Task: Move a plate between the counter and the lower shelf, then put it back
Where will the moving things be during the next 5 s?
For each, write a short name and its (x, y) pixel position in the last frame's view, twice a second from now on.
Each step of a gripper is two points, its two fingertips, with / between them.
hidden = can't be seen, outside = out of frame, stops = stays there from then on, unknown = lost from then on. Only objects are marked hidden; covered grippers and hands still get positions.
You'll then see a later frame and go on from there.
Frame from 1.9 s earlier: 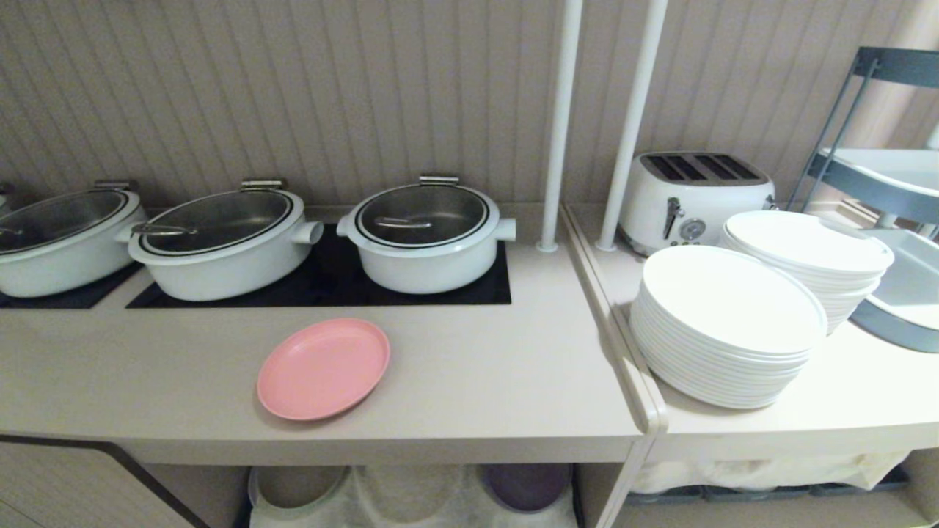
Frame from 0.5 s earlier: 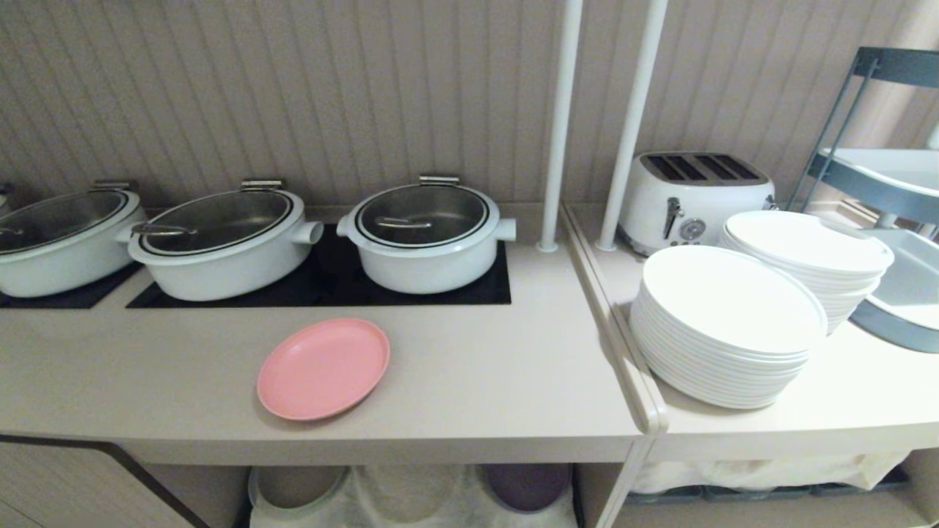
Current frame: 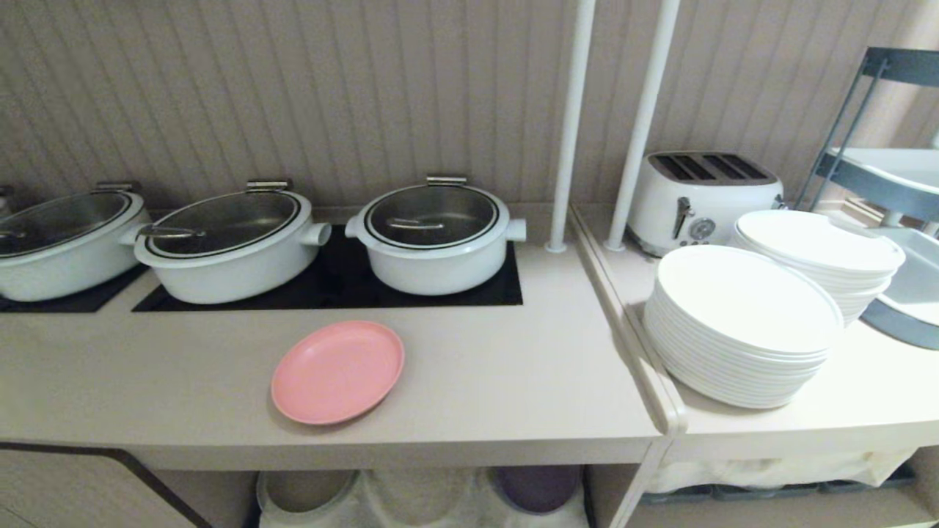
pink plate: (337, 373) (366, 371) stops
robot's left gripper: outside outside outside outside outside outside (55, 448)/(58, 448) (122, 429)/(125, 429) (227, 381)/(230, 380) (290, 361)/(292, 360) (298, 362)/(307, 361)

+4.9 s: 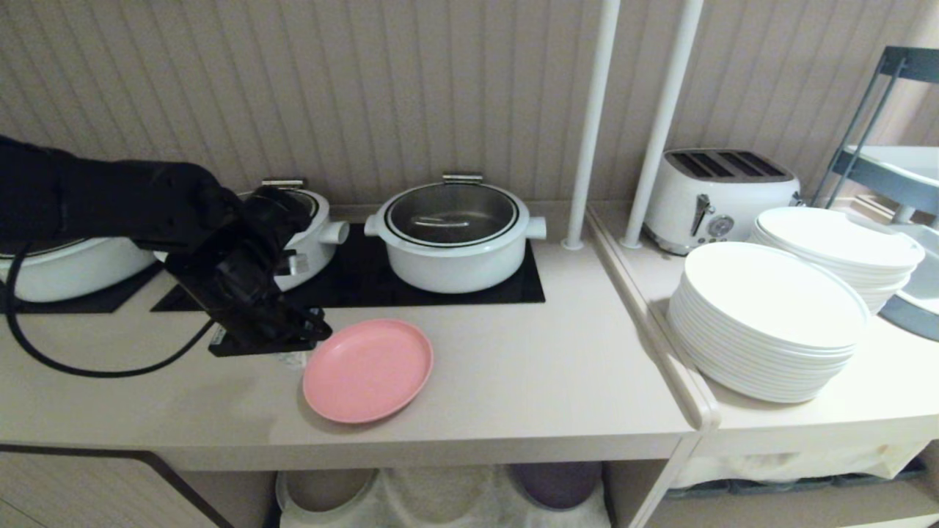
robot's left gripper: (297, 365)/(299, 364) (285, 362)/(326, 358) (267, 362)/(325, 359) (282, 366)/(343, 363) (287, 376)/(349, 374) (290, 376)/(352, 374) (291, 373)/(352, 370) (306, 370)/(334, 368) (316, 367)/(323, 367) (317, 361)/(321, 361) (312, 369)/(316, 369)

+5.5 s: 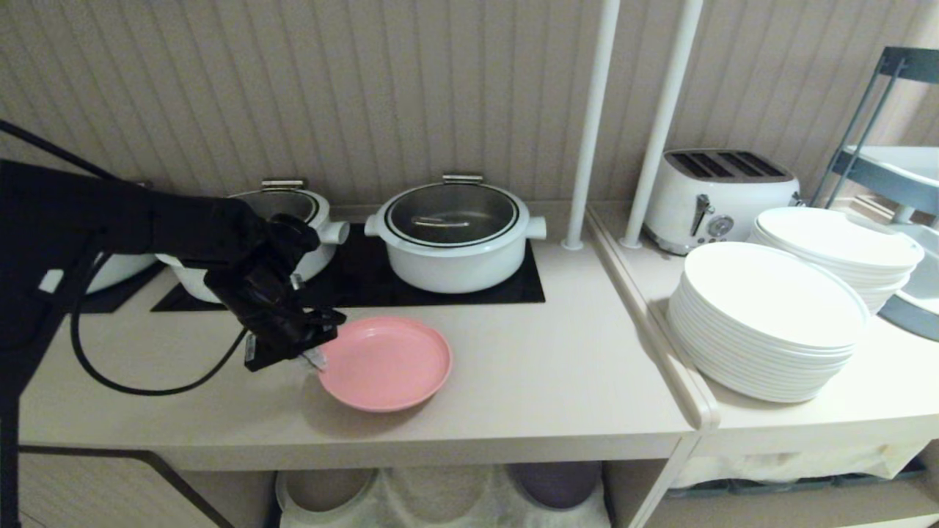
pink plate: (384, 362) (384, 357) (377, 359) (359, 388) (328, 451) (308, 504) (306, 521) stops
robot's left gripper: (318, 371)/(322, 369) (320, 366)/(323, 364) (304, 373)/(308, 372) (276, 399)/(281, 397) (225, 470)/(230, 468) outside outside outside outside outside outside

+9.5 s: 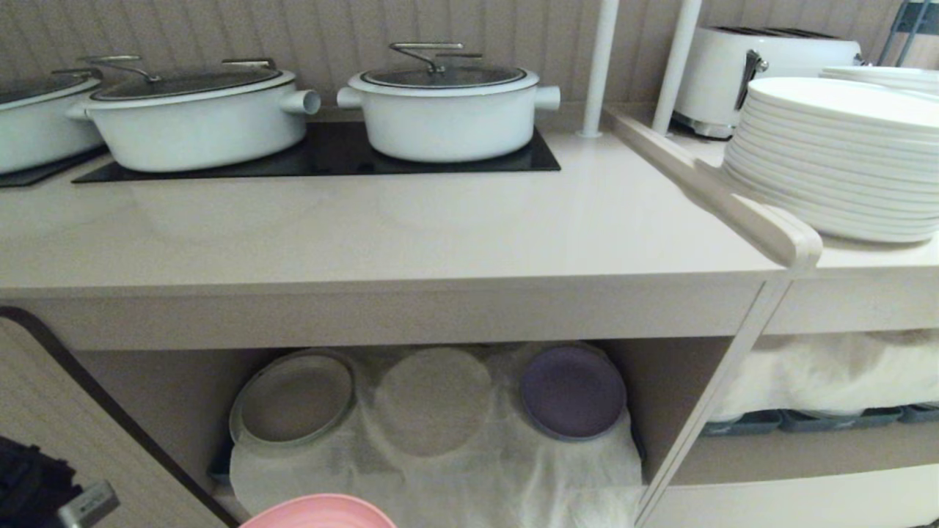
pink plate: (315, 527) (315, 527) (315, 527) (315, 527) (315, 527) (318, 521) (333, 506) (359, 477) (394, 436) (417, 403) (422, 386)
robot's left gripper: outside outside outside outside outside outside outside (272, 520)/(276, 518) (316, 468)/(320, 465) (353, 440)/(356, 437) (364, 422)/(367, 419)

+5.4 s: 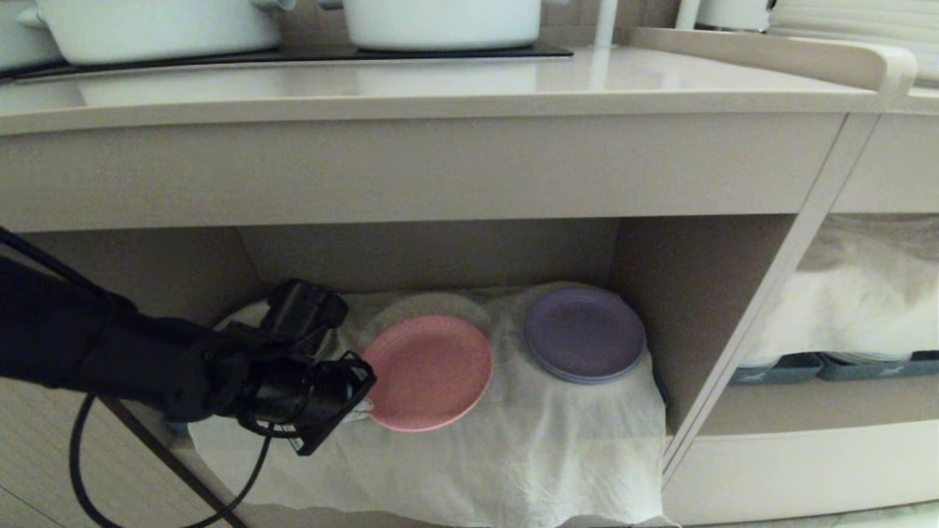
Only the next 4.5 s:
pink plate: (425, 373) (426, 364) (427, 356) (427, 350) stops
robot's left gripper: (368, 412)/(371, 409) (371, 402)/(374, 400) (374, 390)/(376, 387) (375, 390)/(377, 387) (377, 385)/(379, 382) stops

